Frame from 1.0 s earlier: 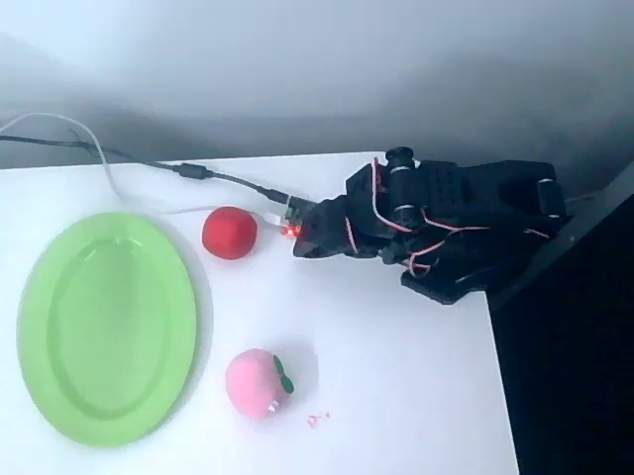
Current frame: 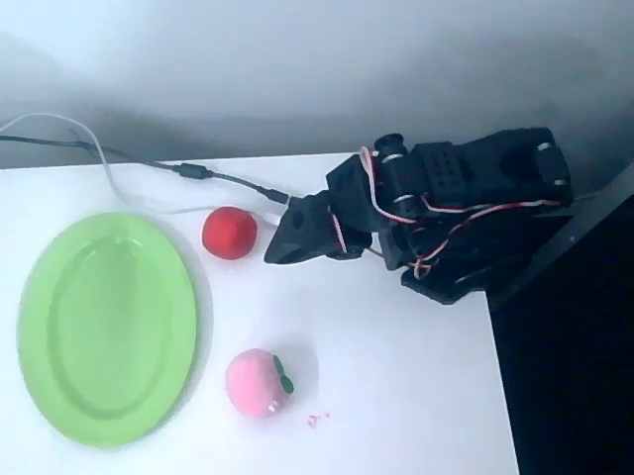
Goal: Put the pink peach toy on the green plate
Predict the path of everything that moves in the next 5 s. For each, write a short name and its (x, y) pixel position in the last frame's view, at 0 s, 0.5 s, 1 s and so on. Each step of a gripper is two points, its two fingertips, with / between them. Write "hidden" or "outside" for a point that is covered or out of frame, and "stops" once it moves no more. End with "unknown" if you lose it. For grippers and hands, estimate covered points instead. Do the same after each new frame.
pink peach toy: (259, 383) (259, 383) (259, 383) (259, 384) (260, 385) (250, 379) (197, 344) (137, 312) (121, 310) (117, 316) (108, 317)
gripper: (238, 260)/(238, 260) (197, 354)/(281, 341) (206, 436)/(287, 403) (188, 446)/(265, 413) (189, 443)/(258, 413) (219, 423)/(235, 415) (161, 374)/(172, 371) (76, 301)/(86, 300) (53, 314)/(64, 313) (48, 321)/(129, 309) (10, 304)/(94, 299)

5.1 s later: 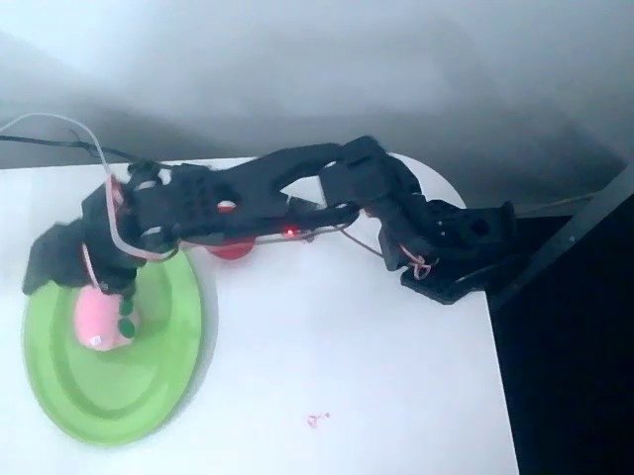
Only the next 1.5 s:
gripper: outside/(64, 288) (136, 220)/(137, 220) (286, 235)/(286, 235) (294, 262)/(294, 262)

